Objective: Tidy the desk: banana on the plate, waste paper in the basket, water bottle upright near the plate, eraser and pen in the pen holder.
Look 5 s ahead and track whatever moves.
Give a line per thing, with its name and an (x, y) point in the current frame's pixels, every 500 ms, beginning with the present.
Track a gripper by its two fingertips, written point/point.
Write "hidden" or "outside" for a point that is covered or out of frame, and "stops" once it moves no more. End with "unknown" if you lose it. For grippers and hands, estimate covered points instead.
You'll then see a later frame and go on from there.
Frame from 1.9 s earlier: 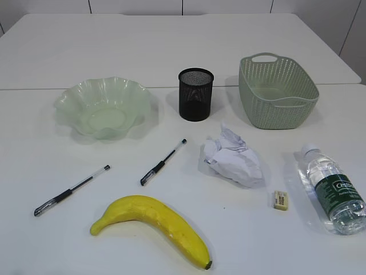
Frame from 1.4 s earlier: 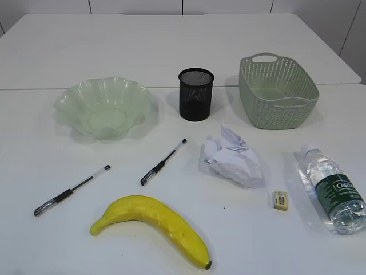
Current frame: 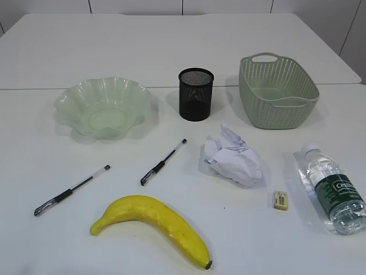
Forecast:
robot's left gripper: outside outside outside outside outside outside outside outside/(6, 161) (46, 163)/(59, 189) (95, 147)/(106, 174) (122, 150)/(129, 176)

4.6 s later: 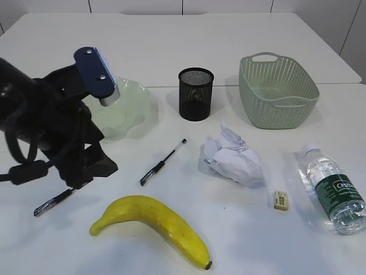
yellow banana: (156, 222) (156, 222) (156, 222) (156, 222) (156, 222) (156, 222) (162, 220) (165, 218) (166, 216) (158, 202) (134, 166)
robot's left gripper: (102, 143)/(113, 169) (126, 155)/(133, 181) (149, 171)/(151, 201) (152, 180)/(153, 211) (154, 186)/(156, 217) (154, 195)/(156, 225) (160, 189)/(162, 218) (162, 199)/(164, 224) (161, 208)/(162, 223) (161, 195)/(163, 209) (136, 157)/(141, 169)

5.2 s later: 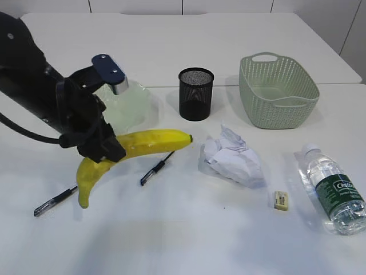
yellow banana: (124, 152) (109, 123) (103, 101) (100, 97) (99, 94) (101, 87) (101, 87) (104, 104) (105, 109) stops
robot's left gripper: (118, 146)/(124, 156) (96, 122)/(104, 129) (91, 94)/(101, 99) (89, 93)/(99, 97) (88, 98)/(97, 102) (90, 86)/(99, 90) (92, 85)/(101, 89) (88, 88)/(100, 93) (83, 83)/(98, 90) (76, 88)/(91, 94) (67, 87)/(84, 91)

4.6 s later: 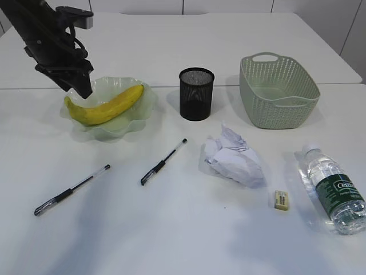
robot's left gripper: (74, 87)/(89, 93) (66, 86)/(83, 90) (33, 80)/(55, 84) outside/(21, 119) outside outside outside outside stops
robot's right gripper: outside outside outside outside outside (318, 139)/(345, 122) (282, 128)/(307, 112) (259, 125)/(282, 110) (239, 123)/(257, 112) (230, 133)/(246, 123) (227, 143)/(242, 135)

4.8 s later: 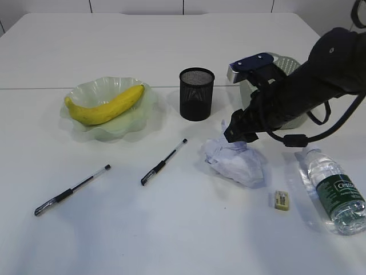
crumpled white paper: (233, 158) (232, 149) (231, 139) (233, 125) (250, 93) (267, 61) (269, 53) (273, 53) (276, 53) (277, 60) (270, 91)
robot's right gripper: (227, 138)/(244, 129) (232, 142)/(236, 140) (235, 135)/(235, 135) (232, 103)/(232, 103) (229, 64)/(229, 64) (270, 36)/(270, 36) (283, 32)/(283, 32) (276, 35)/(276, 35) (288, 35)/(288, 35) (287, 35)/(292, 34) (280, 39)/(296, 36)

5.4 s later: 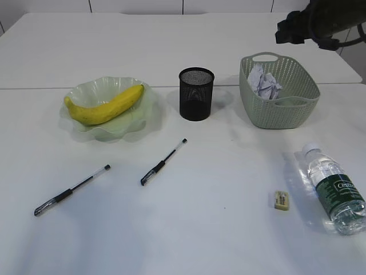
clear water bottle with green label: (335, 191) (335, 191) (335, 191) (335, 191) (335, 191) (335, 191) (335, 191) (335, 191) (336, 191) (338, 186) (340, 171)
robot's right gripper: (279, 38)/(295, 35) (289, 62)/(307, 59) (309, 88)/(332, 86) (321, 101)/(346, 98) (314, 138)/(339, 135) (305, 162)/(334, 158) (304, 172)/(332, 167) (304, 173)/(332, 168) (306, 177)/(330, 173) (310, 177)/(328, 174) (311, 144)/(329, 141)

